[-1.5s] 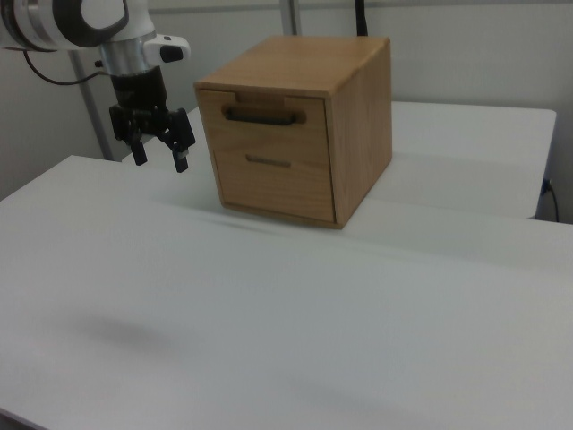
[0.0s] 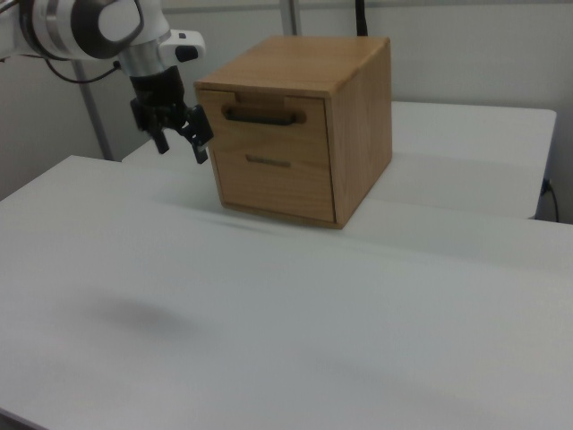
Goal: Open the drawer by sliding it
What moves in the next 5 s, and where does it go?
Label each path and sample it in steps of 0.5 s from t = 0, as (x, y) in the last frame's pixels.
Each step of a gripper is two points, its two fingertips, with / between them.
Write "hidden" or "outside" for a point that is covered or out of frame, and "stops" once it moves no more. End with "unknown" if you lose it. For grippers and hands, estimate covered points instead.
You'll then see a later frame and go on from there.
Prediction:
wooden drawer with black handle: (269, 125) (269, 125) (269, 125) (269, 125) (269, 125) (269, 125) (268, 126) (264, 130) (256, 139) (250, 145) (246, 150)
gripper: (201, 162)/(165, 154) (219, 146)/(204, 120) (237, 140)/(245, 105) (252, 137)/(262, 105) (258, 131)/(264, 105) (260, 125)/(264, 106) (260, 126)/(264, 106) (255, 131)/(259, 111) (242, 142)/(246, 122) (235, 152)/(239, 132) (228, 161)/(232, 140)

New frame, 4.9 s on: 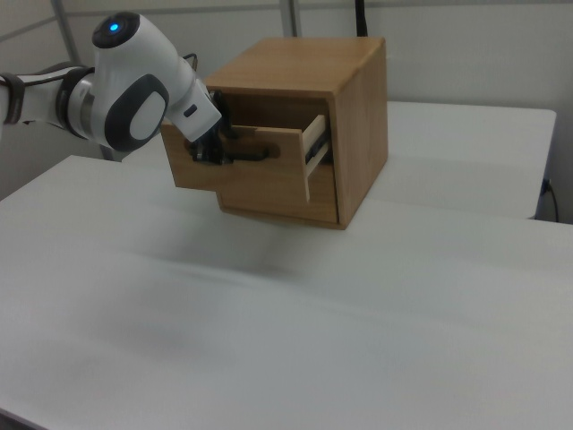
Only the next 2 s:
wooden drawer with black handle: (246, 150) (245, 153) (241, 156) (239, 158) (237, 160)
gripper: (229, 160)/(233, 139) (228, 165)/(232, 144) (222, 173)/(226, 150) (212, 193)/(218, 154) (185, 178)/(174, 146)

